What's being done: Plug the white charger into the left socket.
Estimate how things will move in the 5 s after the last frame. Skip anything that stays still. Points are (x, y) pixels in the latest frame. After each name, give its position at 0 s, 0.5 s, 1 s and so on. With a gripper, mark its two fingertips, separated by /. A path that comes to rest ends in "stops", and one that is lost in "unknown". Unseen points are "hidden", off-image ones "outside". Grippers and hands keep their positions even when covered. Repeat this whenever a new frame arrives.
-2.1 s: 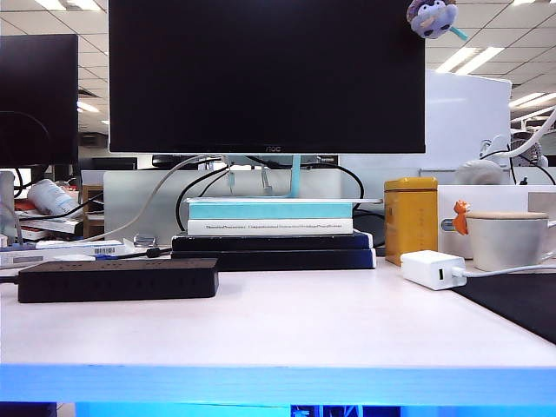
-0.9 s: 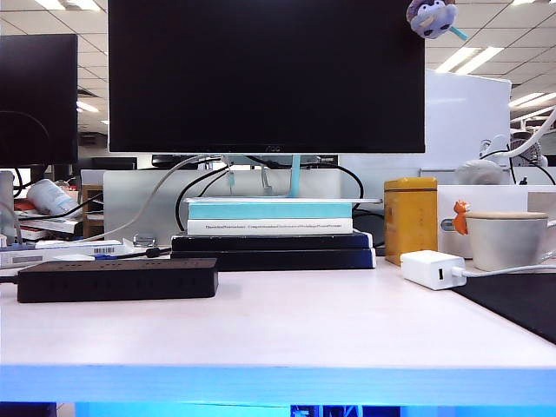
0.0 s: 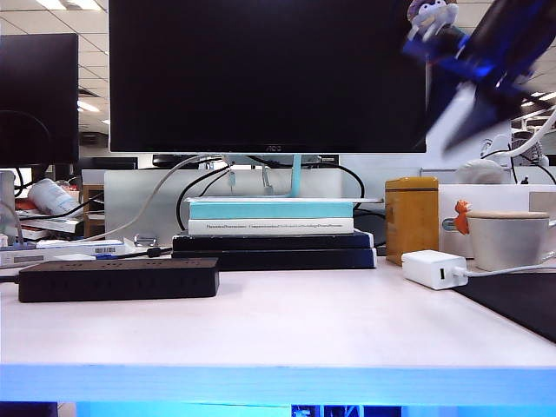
white charger with cable: (434, 269) (434, 269) (432, 267) (420, 242) (364, 129) (309, 55) (288, 36) (272, 78) (285, 93) (279, 88) (277, 86)
robot's left gripper: outside outside outside outside outside outside outside (252, 6)/(254, 66) (270, 37)/(267, 95) (274, 54)/(269, 112) (277, 67)/(269, 124)
robot's right gripper: (412, 152)/(446, 165) (405, 229)/(466, 232) (405, 272)/(461, 272) (404, 231)/(433, 234) (333, 84)/(357, 107) (303, 18)/(318, 55) (289, 4)/(303, 43) (285, 85)/(312, 108) (282, 81)/(308, 105) (274, 69)/(299, 97) (272, 68)/(298, 96)

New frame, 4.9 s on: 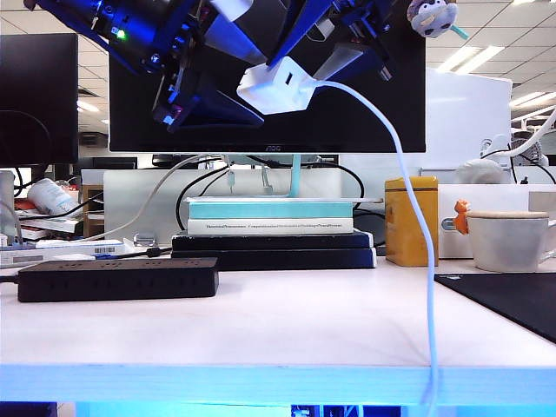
white charger with cable: (276, 86) (277, 87) (278, 92) (280, 104) (283, 224) (284, 282) stops
robot's left gripper: (276, 61)/(268, 121) (276, 72)/(272, 107) (275, 80)/(271, 111) (277, 79)/(274, 109) (277, 77)/(276, 106) (262, 97)/(266, 120) (225, 101)/(235, 113) (191, 66)/(205, 72) (192, 49)/(209, 51) (185, 31)/(203, 32) (176, 16)/(195, 16)
robot's right gripper: (272, 68)/(298, 96) (273, 68)/(299, 97) (267, 60)/(302, 100) (256, 48)/(307, 107) (255, 48)/(305, 105) (304, 99)/(352, 128) (310, 143)/(350, 162) (295, 211)/(330, 223) (267, 250)/(302, 246) (271, 282)/(307, 273) (261, 298)/(303, 291)

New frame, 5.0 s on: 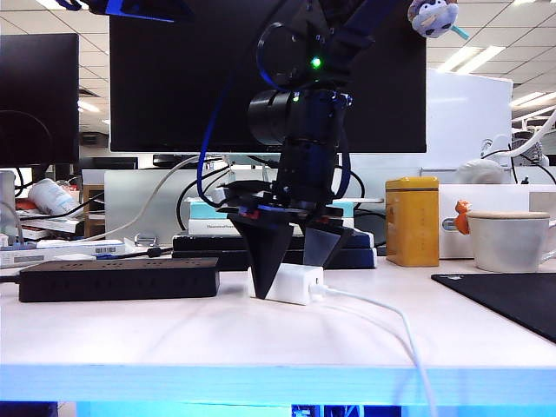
white charger with cable: (284, 282) (290, 278) (281, 207) (268, 106) hidden hidden hidden hidden hidden hidden hidden
robot's left gripper: (176, 16)/(195, 17) (175, 24)/(193, 28) (170, 15)/(190, 43) (166, 20)/(182, 54) outside outside outside outside outside outside outside
robot's right gripper: (260, 298)/(304, 290) (272, 295)/(304, 294) (252, 205)/(285, 214) (212, 21)/(243, 53) outside outside outside outside outside outside outside

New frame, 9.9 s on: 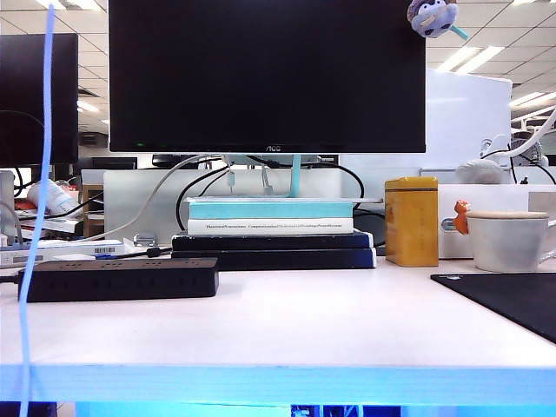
white charger with cable: hidden hidden (192, 16) (192, 65) (160, 86) (156, 44) (166, 28) (171, 24) (174, 23) (175, 20) (175, 16)
robot's left gripper: outside outside outside (212, 55)/(219, 47) (158, 75)/(158, 66) (158, 31)/(153, 10) (167, 19)/outside (171, 15)/outside (172, 14)/outside (172, 9)/outside (172, 7)/outside
robot's right gripper: outside outside outside outside outside outside/(258, 44) outside/(212, 45) outside/(185, 23) outside/(176, 22) outside/(188, 46) outside/(178, 47)

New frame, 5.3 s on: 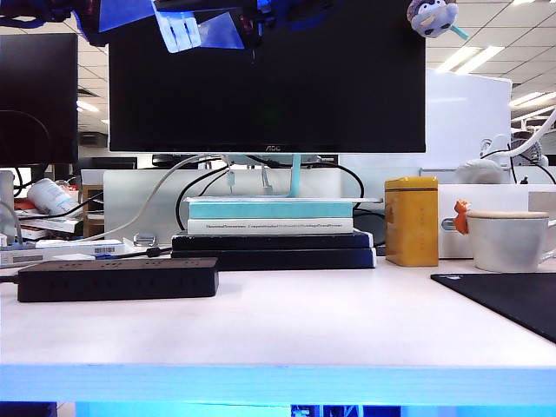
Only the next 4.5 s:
white charger with cable: (175, 16) (176, 17) (177, 22) (172, 27) (171, 27) (169, 26) (169, 22) (169, 12) (171, 9) (176, 8)
robot's left gripper: (174, 6)/outside (175, 8)/outside (166, 26)/outside (148, 40)/outside (157, 36)/outside (171, 28)/outside (162, 32)/outside (143, 43)/outside (142, 29)/(141, 12) (159, 18)/(158, 1)
robot's right gripper: (164, 12)/(174, 42) (164, 12)/(175, 41) (166, 16)/(177, 43) (162, 27)/(176, 52) (163, 28)/(174, 49) (162, 26)/(173, 46) (163, 23)/(174, 42) (162, 14)/(173, 33) (161, 9)/(172, 28) (164, 5)/(174, 26)

